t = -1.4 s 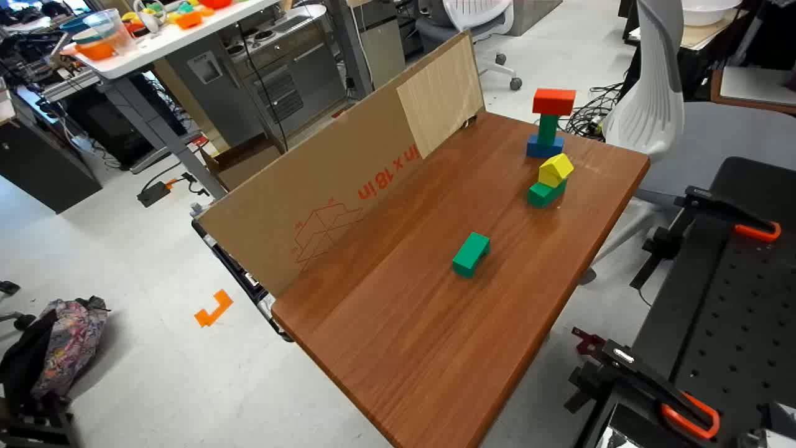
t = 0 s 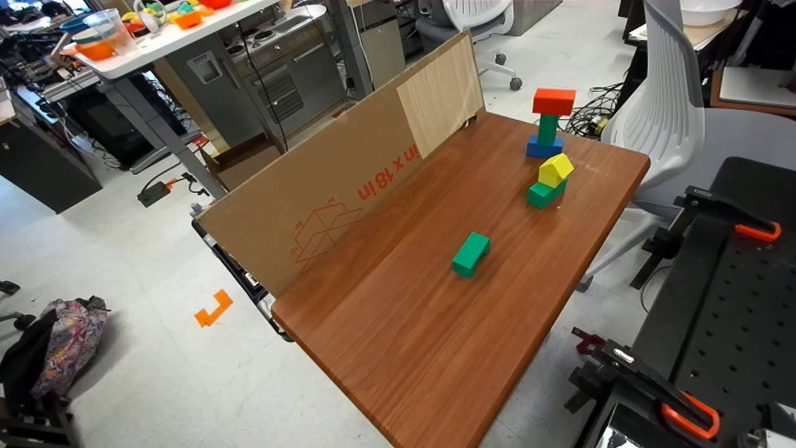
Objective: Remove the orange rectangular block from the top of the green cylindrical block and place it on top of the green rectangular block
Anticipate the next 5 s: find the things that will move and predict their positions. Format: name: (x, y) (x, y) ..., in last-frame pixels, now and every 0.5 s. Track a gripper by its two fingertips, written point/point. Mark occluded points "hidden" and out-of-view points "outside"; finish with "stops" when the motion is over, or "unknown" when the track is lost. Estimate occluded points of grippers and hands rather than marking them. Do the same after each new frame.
orange rectangular block: (553, 102) (553, 102) (553, 102) (553, 102) (553, 102) (553, 102) (553, 102) (553, 102) (553, 102) (556, 101) (544, 87)
gripper: outside outside outside outside outside/(539, 16) (588, 5)/(547, 40) (589, 23)/(550, 55) (583, 47)/(548, 78) (574, 69)/(545, 100) (562, 86)/(547, 103) (547, 77)/(538, 89)

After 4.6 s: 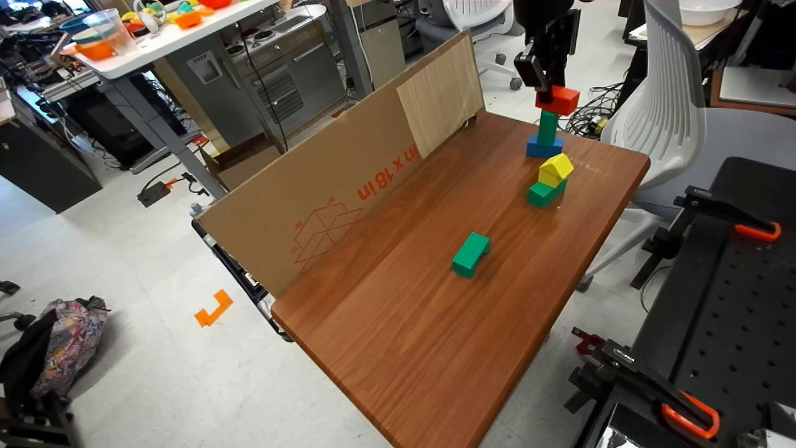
orange rectangular block: (557, 101) (537, 82) (496, 88) (462, 137) (458, 176) (455, 207) (454, 226) (467, 228) (472, 230) (472, 234) (469, 239)
gripper: (560, 87)/(548, 101) (541, 71)/(532, 83) (495, 62)/(486, 75) (452, 129)/(450, 145) (450, 162)/(456, 179) (442, 197)/(457, 213) (441, 223)/(460, 236) (456, 221)/(476, 230) (461, 222)/(481, 231) (461, 233)/(481, 242) (457, 235)/(476, 247)

